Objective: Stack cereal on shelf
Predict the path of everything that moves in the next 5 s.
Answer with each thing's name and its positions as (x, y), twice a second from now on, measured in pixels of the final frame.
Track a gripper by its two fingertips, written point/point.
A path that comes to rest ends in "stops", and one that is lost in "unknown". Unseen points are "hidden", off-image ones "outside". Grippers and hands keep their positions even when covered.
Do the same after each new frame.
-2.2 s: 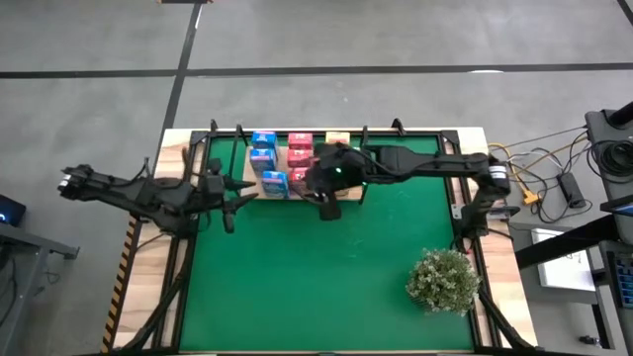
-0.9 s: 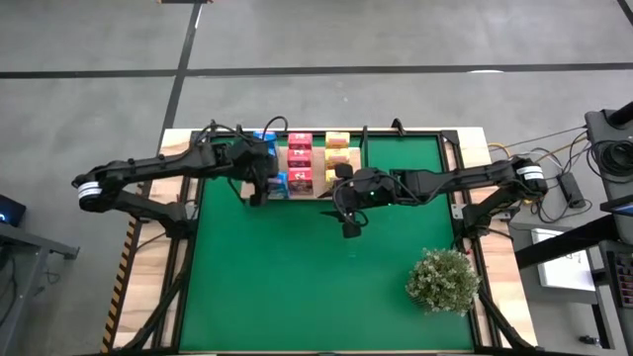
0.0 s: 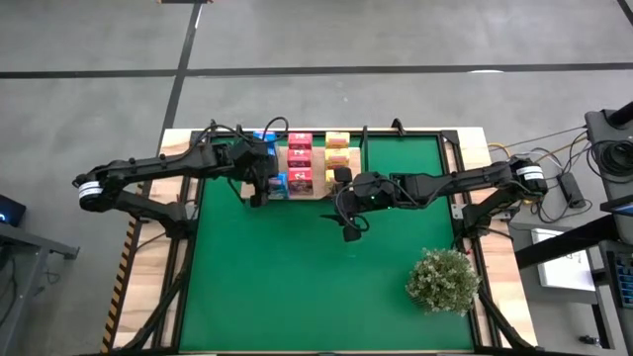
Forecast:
blue cereal box: (275, 184) (275, 184) (275, 184) (274, 184) (274, 184) (265, 181) stops
robot's left gripper: (278, 174)/(279, 188) (278, 174)/(278, 188) (278, 174)/(278, 188) (278, 174)/(279, 188) (278, 175)/(278, 186) (267, 173)/(267, 184) (262, 173)/(262, 184) (265, 173)/(265, 184) (265, 174)/(264, 186) (266, 171)/(266, 185) (266, 167)/(265, 181)

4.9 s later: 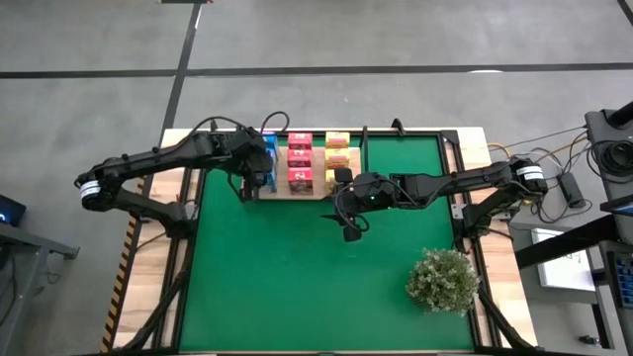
robot's left gripper: (266, 167)/(266, 181) (261, 168)/(260, 182) (264, 165)/(264, 180) (265, 169)/(266, 184) (261, 177)/(262, 192) (258, 185)/(257, 200) (246, 185)/(245, 200) stops
robot's right gripper: (320, 215)/(318, 203) (320, 215)/(318, 203) (320, 214)/(318, 202) (323, 198)/(323, 186) (352, 193)/(352, 181) (379, 194)/(379, 181) (392, 201)/(392, 188) (407, 196)/(409, 183) (411, 195)/(414, 182) (405, 195)/(406, 184) (396, 204)/(397, 193)

